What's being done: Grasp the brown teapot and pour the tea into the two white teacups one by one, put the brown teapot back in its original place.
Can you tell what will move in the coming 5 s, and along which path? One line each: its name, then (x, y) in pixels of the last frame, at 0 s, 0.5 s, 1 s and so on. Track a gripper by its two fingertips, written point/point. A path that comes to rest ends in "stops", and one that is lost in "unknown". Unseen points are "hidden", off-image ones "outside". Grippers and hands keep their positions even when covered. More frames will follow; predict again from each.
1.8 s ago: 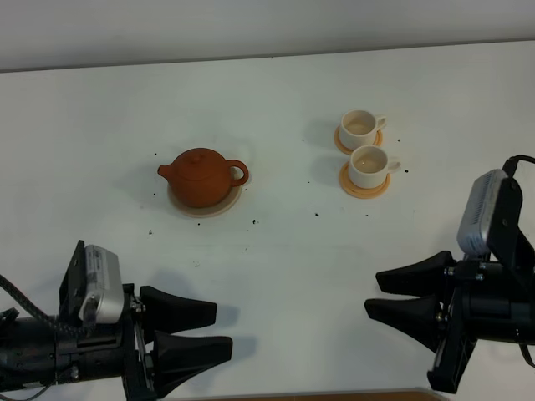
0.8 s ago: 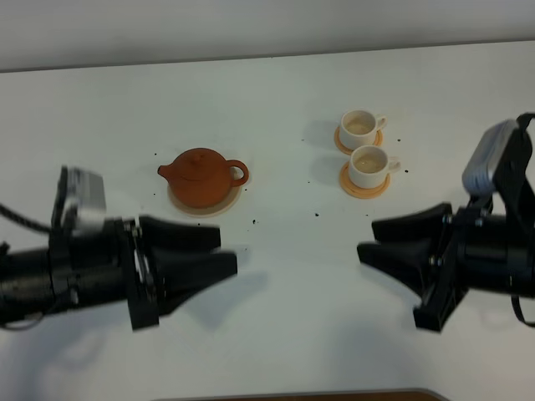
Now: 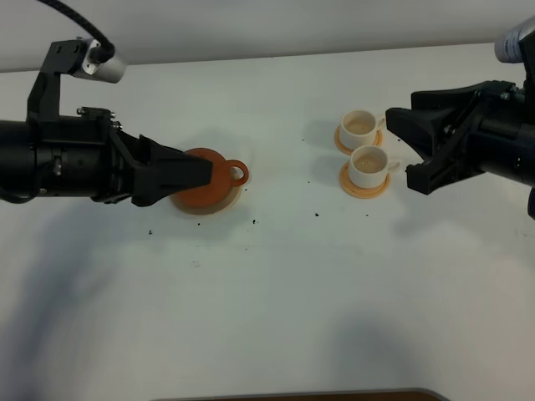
left gripper: (206, 168)/(211, 172) (148, 188)/(153, 194) (118, 189)/(121, 186) (144, 164)/(149, 166) (199, 157)/(208, 159) (215, 156)/(226, 159) (217, 155)/(227, 156) (224, 155)/(235, 159) (226, 159)/(240, 164) (230, 147)/(252, 155) (234, 132)/(265, 142)
right gripper: (411, 100)/(386, 119) (410, 105)/(385, 119) (407, 135)/(384, 146) (470, 169)/(463, 182) outside outside outside outside outside outside outside

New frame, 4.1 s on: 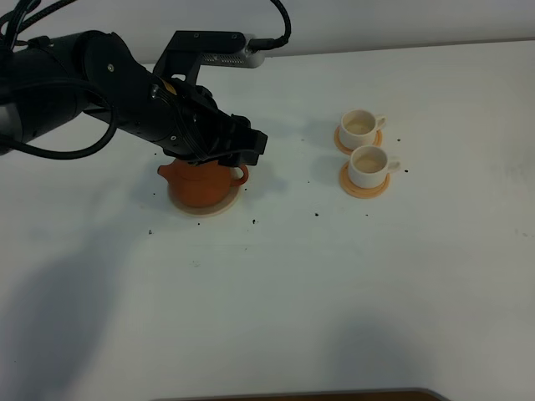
left gripper: (227, 160)/(241, 165) (230, 144)/(254, 153) (234, 129)/(267, 140) (238, 133)/(277, 145) (242, 166)/(279, 179) (238, 179)/(272, 194) (236, 190)/(268, 207) (243, 194)/(275, 208) (246, 194)/(283, 201) (243, 199)/(283, 203) (238, 204)/(277, 210)

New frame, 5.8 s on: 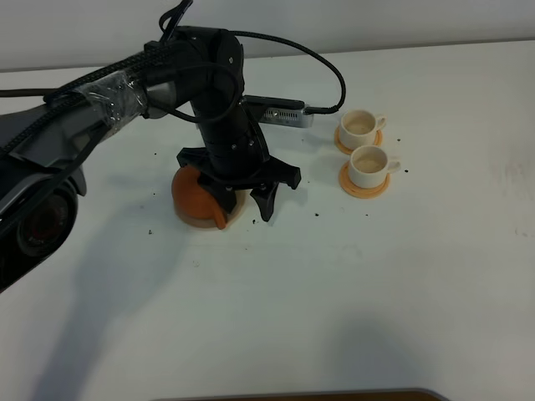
left gripper: (230, 212)/(267, 221) (223, 217)/(260, 227) (221, 225)/(257, 235) (217, 220)/(254, 230) (211, 214)/(250, 223) (206, 208)/(247, 217) (170, 217)/(213, 227) (153, 231)/(196, 242) (150, 231)/(192, 241) (158, 229)/(200, 238) (164, 224)/(205, 231)

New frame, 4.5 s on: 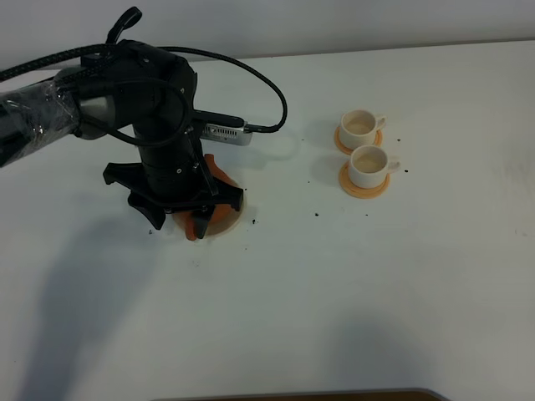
brown teapot: (201, 195) (202, 195) (203, 195) (203, 195) (203, 195) (203, 195) (200, 189) (208, 171) (237, 136) (270, 103) (298, 88)
left gripper: (159, 229)/(201, 238) (164, 224)/(206, 231) (169, 223)/(205, 228) (177, 223)/(201, 226) (182, 228)/(198, 231) (183, 229)/(196, 232) (178, 219)/(190, 222) (180, 194)/(190, 198) (203, 156)/(210, 161) (231, 117)/(236, 123) (258, 96)/(261, 102)

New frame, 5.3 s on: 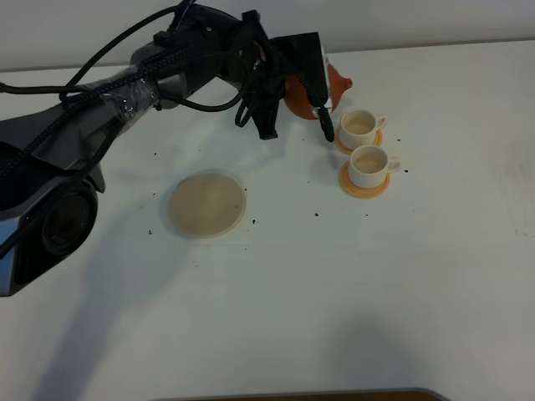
brown teapot: (313, 89) (313, 91) (314, 96) (319, 97) (328, 90) (334, 85) (335, 83) (336, 81) stops
left gripper: (273, 93)/(275, 99) (273, 86)/(274, 93) (276, 86)/(277, 93) (284, 84)/(285, 91) (296, 75)/(296, 81) (303, 69)/(304, 76) (306, 68)/(307, 74) (308, 66)/(309, 73) (311, 65)/(311, 72) stops

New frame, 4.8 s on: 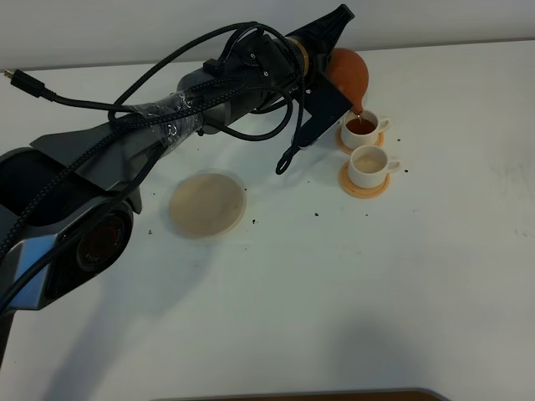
brown teapot: (339, 79) (340, 79) (340, 79) (335, 82) (332, 85) (329, 90) (300, 113) (296, 123) (305, 126) (314, 128) (322, 127)
left gripper: (313, 64)/(313, 71) (314, 64)/(315, 70) (314, 63)/(315, 70) (307, 66)/(308, 73) (300, 69)/(301, 76) (292, 82)/(293, 89) (262, 116)/(265, 122) (259, 125)/(262, 131) (267, 125)/(270, 131) (276, 121)/(278, 128) (286, 114)/(287, 120)

